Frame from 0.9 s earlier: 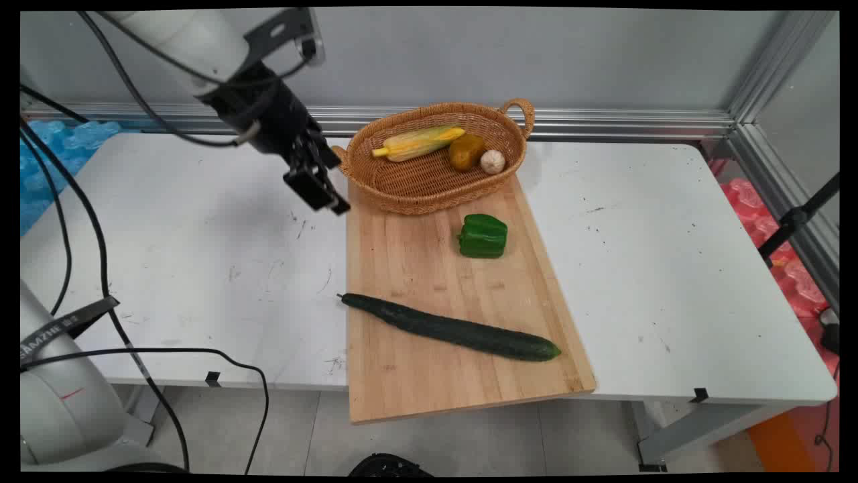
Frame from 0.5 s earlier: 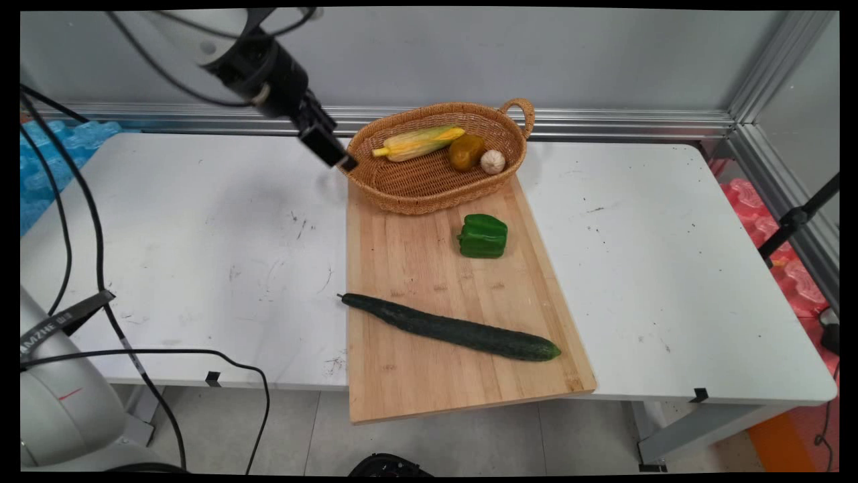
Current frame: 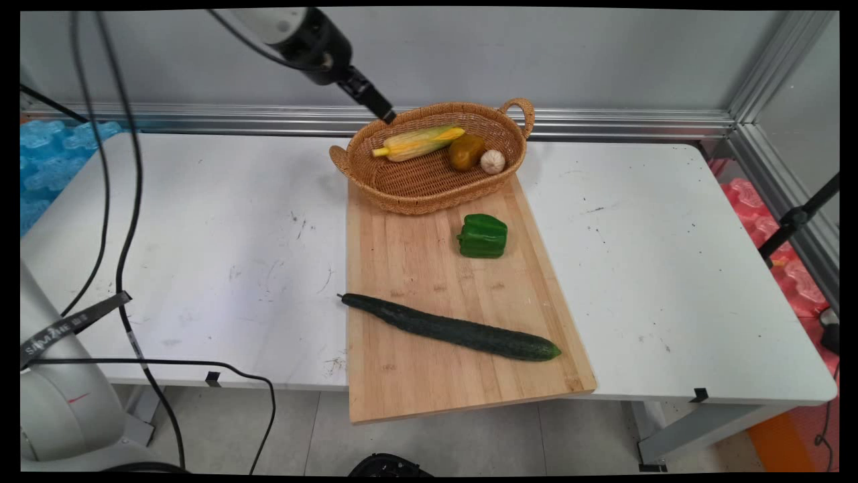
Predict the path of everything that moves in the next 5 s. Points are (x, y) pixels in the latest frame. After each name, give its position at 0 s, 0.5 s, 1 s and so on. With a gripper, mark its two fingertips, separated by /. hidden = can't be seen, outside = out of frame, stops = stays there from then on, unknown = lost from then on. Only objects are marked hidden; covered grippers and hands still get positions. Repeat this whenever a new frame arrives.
yellow-brown potato: (466, 152) (466, 152) (466, 152) (466, 152) (466, 152) (466, 149) (461, 132) (459, 120) (439, 145) (405, 181) (391, 213)
robot gripper: (391, 121)/(377, 99) (426, 127)/(410, 107) (456, 140)/(441, 120) (474, 153)/(460, 132) (476, 160)/(463, 138) (475, 160)/(463, 140) (469, 143)/(456, 122) (464, 133)/(452, 108) (435, 162)/(428, 130) (396, 198)/(398, 161) (381, 229)/(387, 192)

